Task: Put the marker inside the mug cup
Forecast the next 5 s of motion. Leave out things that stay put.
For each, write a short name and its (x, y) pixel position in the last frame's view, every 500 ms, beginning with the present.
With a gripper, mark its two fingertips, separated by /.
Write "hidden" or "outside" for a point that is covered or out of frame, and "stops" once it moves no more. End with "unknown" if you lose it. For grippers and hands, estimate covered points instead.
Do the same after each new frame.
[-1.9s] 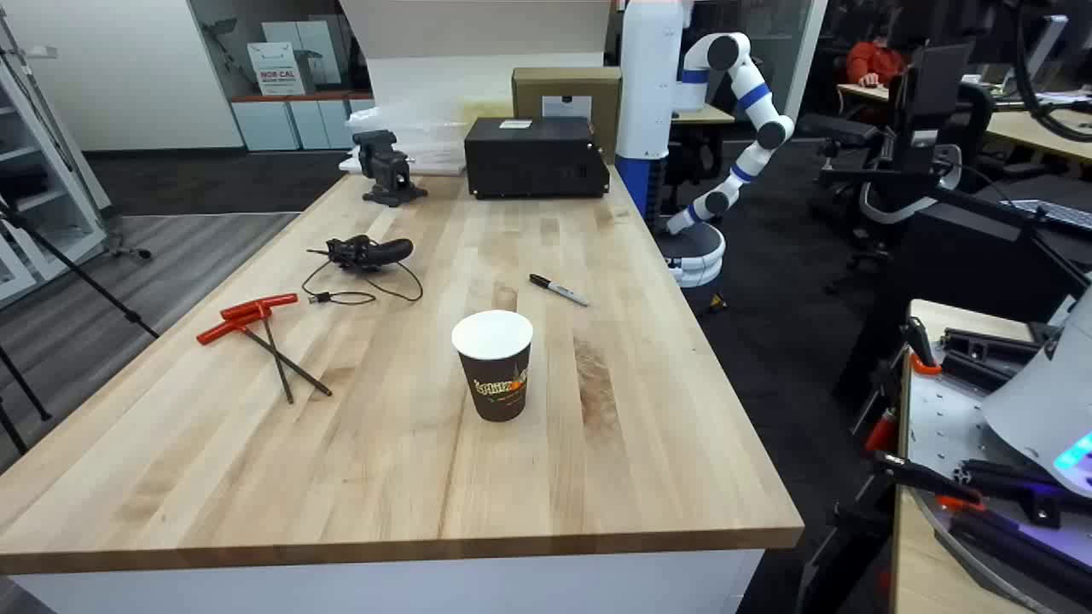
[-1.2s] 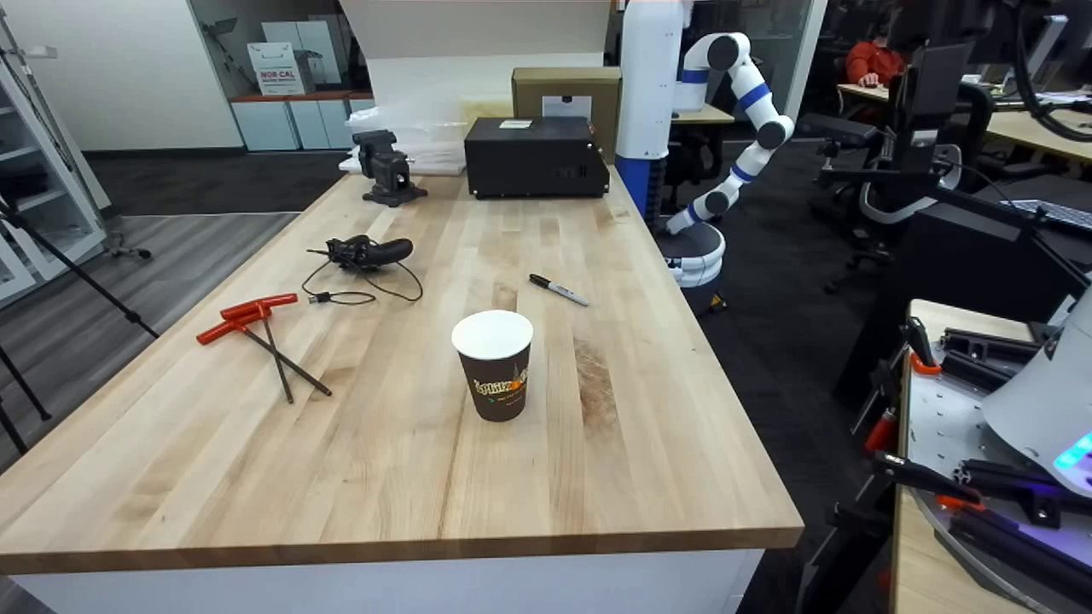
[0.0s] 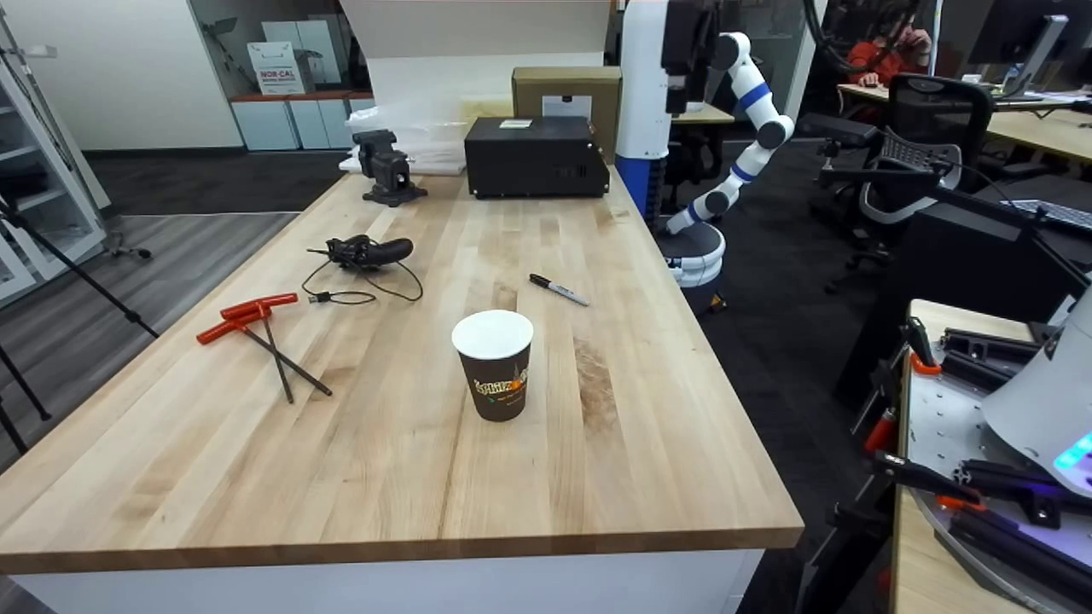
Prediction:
gripper: (696, 101)/(678, 112) (616, 133)/(589, 152) (602, 195)/(575, 218) (588, 225)/(560, 249) (581, 222)/(549, 244) (589, 255)/(557, 277) (574, 261)/(540, 283) (582, 265)/(548, 288) (584, 290)/(562, 306) (574, 290)/(568, 295) (581, 256)/(579, 258)

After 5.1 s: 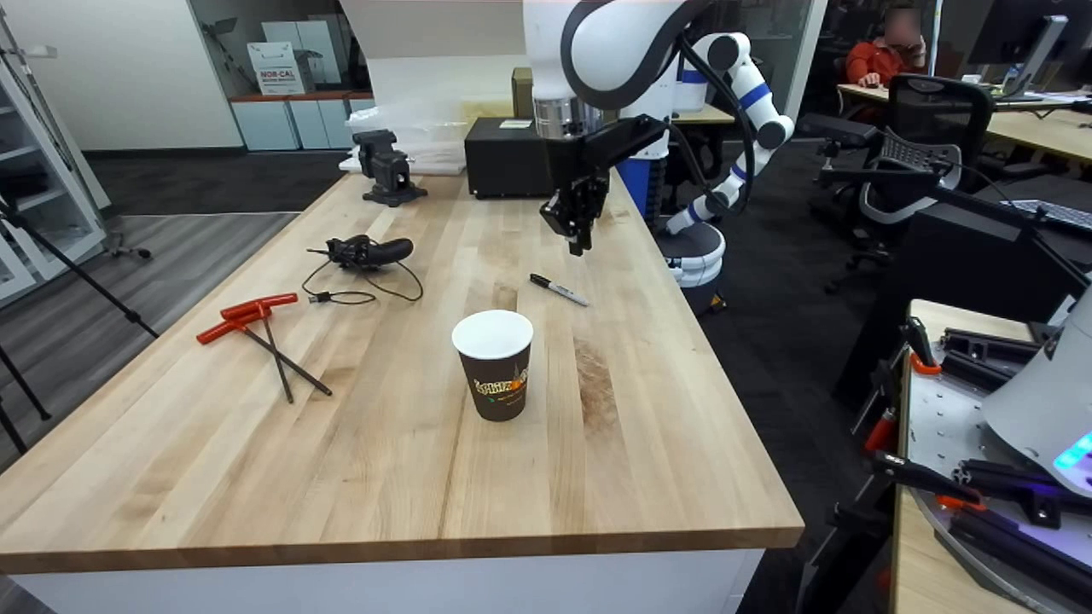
black-capped gray marker: (558, 290) (558, 290) (558, 290) (558, 290) (558, 290) (559, 290) (557, 291) (553, 291) (549, 284) (548, 265) (548, 237)
gripper: (584, 248)/(578, 253) (595, 247)/(572, 264) (603, 263)/(573, 290) (601, 284)/(584, 300) (605, 283)/(581, 305) (595, 293)/(587, 300) (591, 293)/(576, 306) (579, 296)/(569, 304) (571, 292)/(567, 295) (572, 275)/(568, 279) (573, 236)/(570, 239)

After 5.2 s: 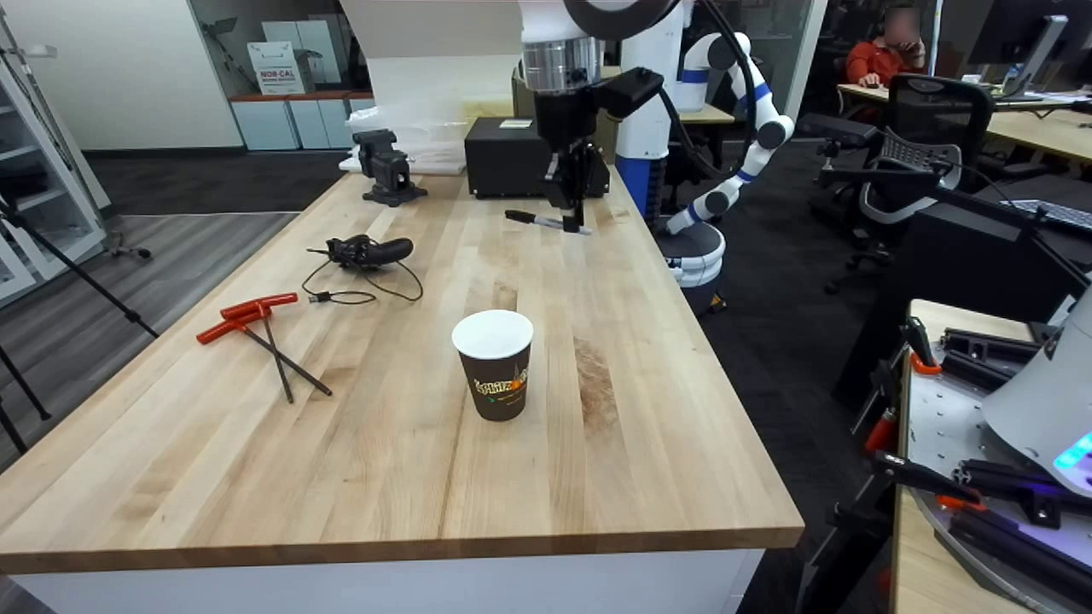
black-capped gray marker: (548, 223) (551, 230) (559, 247) (572, 261) (578, 278) (583, 294) (577, 305) (559, 308) (543, 311) (523, 332) (504, 353)
gripper: (575, 227)/(572, 230) (583, 231)/(581, 235) (598, 247)/(598, 252) (608, 253)/(610, 258) (613, 266)/(616, 272) (621, 280)/(625, 287) (614, 292)/(618, 299) (595, 293)/(598, 299) (578, 291)/(581, 297) (562, 288)/(565, 298) (520, 257)/(519, 290)

